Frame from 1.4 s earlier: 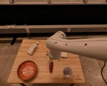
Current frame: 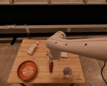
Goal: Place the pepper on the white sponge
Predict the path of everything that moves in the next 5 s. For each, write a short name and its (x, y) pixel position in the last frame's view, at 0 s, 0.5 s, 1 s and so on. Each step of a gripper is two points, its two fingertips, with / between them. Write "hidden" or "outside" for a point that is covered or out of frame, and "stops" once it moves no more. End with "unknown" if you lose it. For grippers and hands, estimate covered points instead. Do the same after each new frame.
dark red pepper: (51, 67) (51, 67) (51, 67) (51, 67) (51, 67) (51, 67) (52, 67) (52, 66) (53, 64) (57, 57) (59, 56)
robot's right gripper: (48, 64)/(59, 60) (48, 64)/(59, 60) (47, 64)/(58, 60) (46, 66)/(56, 63) (45, 67)/(54, 65) (45, 67)/(54, 64) (46, 67)/(54, 64) (50, 65)/(52, 65) (52, 63)/(52, 63) (55, 56)/(55, 56) (60, 51)/(61, 51)

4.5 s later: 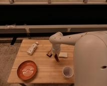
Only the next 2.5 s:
dark red pepper: (57, 57) (59, 56) (61, 55) (63, 54) stops
robot's right gripper: (55, 56)/(55, 56) (60, 51)/(61, 51) (62, 52)/(63, 52) (61, 53)/(64, 53) (58, 54)/(67, 52) (58, 54)/(68, 52)

